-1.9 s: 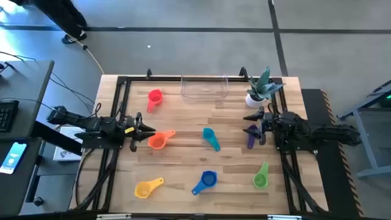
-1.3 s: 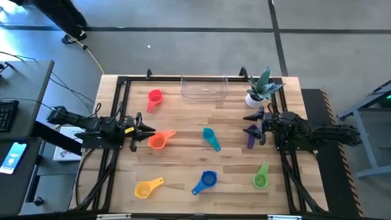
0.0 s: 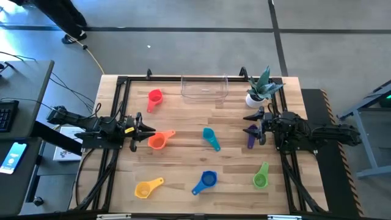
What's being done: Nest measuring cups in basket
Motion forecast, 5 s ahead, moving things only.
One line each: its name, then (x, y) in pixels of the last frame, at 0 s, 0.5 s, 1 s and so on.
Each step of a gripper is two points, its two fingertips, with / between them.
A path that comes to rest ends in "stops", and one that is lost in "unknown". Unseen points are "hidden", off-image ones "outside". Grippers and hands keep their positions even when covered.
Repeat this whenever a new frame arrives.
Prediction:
robot's left gripper: (156, 131)/(155, 134) (156, 131)/(155, 134) (156, 130)/(155, 133) (155, 121)/(155, 122) (150, 113)/(150, 114) (151, 109)/(152, 111) (155, 103)/(157, 104) (156, 97)/(158, 98) (161, 84)/(163, 85) (161, 79)/(163, 81) (159, 90)/(162, 92)

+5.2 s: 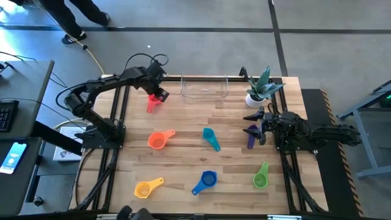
red measuring cup: (155, 100) (155, 100) (154, 101) (154, 102) (152, 106) (150, 114) (149, 129) (149, 137) (150, 136) (153, 136) (155, 139)
robot's left gripper: (157, 94)/(160, 96) (158, 97)/(161, 99) (158, 101)/(162, 102) (158, 102)/(160, 103) (159, 106)/(159, 106) (157, 113)/(157, 113) (157, 129)/(157, 129) (157, 134)/(157, 134) (158, 132)/(158, 132) (160, 129)/(160, 129) (160, 134)/(160, 134)

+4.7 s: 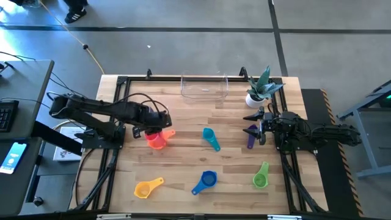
robot's left gripper: (160, 131)/(160, 131) (160, 135)/(161, 135) (161, 134)/(161, 134) (160, 133)/(160, 133) (160, 134)/(161, 134) (161, 134)/(161, 134) (160, 135)/(162, 134) (163, 134)/(166, 134) (165, 148)/(167, 150) (160, 153)/(160, 155) (163, 153)/(162, 155)
robot's right gripper: (243, 130)/(243, 119) (243, 129)/(243, 119) (243, 130)/(243, 119) (243, 130)/(243, 119) (243, 130)/(243, 119) (243, 130)/(243, 119) (243, 130)/(243, 119) (243, 127)/(243, 120) (245, 115)/(245, 113) (247, 107)/(247, 107) (248, 106)/(248, 107)

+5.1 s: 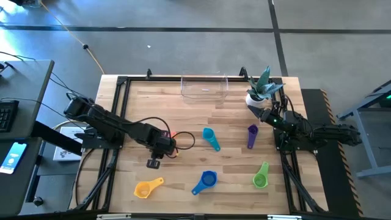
red measuring cup: (161, 139) hidden (161, 137) (160, 136) (160, 136) (160, 136) (160, 136) (161, 139) (166, 149) (171, 159) (172, 160)
orange measuring cup: (162, 138) (161, 137) (159, 134) (158, 133) (158, 133) (158, 133) (158, 133) (158, 136) (163, 147) (168, 156) (169, 158)
robot's left gripper: (164, 153)/(163, 155) (165, 152)/(165, 154) (168, 144)/(168, 145) (172, 144)/(172, 145) (172, 119)/(173, 120) (160, 115)/(161, 116) (161, 121)/(162, 121) (154, 128)/(155, 129) (160, 140)/(160, 140) (168, 149)/(168, 150) (167, 142)/(167, 143)

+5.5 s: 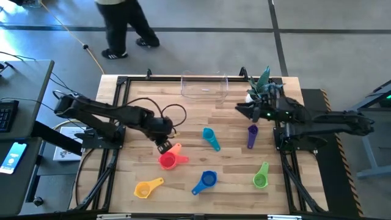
robot's left gripper: (166, 141)/(166, 142) (158, 150)/(158, 151) (151, 157)/(152, 158) (155, 161)/(156, 161) (157, 162)/(157, 163) stops
robot's right gripper: (234, 108)/(235, 105) (212, 134)/(215, 132) (195, 151)/(199, 146) (188, 157)/(189, 151) (186, 159)/(186, 152) (184, 158)/(183, 150) (183, 163)/(182, 155) (185, 165)/(184, 158) (184, 164)/(184, 159) stops

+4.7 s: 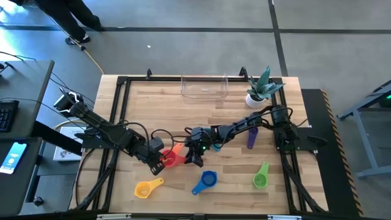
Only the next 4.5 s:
red measuring cup: (172, 158) (172, 158) (171, 156) (171, 151) (171, 147) (168, 137) (174, 129) (178, 132) (179, 140) (176, 131)
robot's right gripper: (184, 163)/(184, 160) (185, 164)/(185, 162) (184, 164)/(184, 163) (181, 160)/(181, 160) (185, 157)/(185, 157) (178, 141)/(178, 141) (185, 137)/(185, 137) (188, 139)/(188, 139) (190, 148)/(190, 148) (186, 138)/(186, 138)

